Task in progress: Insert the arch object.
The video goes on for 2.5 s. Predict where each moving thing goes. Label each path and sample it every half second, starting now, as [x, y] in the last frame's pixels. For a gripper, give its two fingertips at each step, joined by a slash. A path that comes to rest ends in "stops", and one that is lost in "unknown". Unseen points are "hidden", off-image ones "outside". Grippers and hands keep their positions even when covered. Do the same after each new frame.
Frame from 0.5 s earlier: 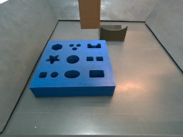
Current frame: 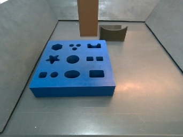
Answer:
brown arch block: [88, 10] [96, 21] [97, 23] [95, 27] [94, 34] [95, 39]
robot gripper: outside [87, 12]/[107, 12] [88, 17]/[106, 17] [87, 20]/[105, 20] [86, 28]/[103, 28] [87, 33]/[104, 33]

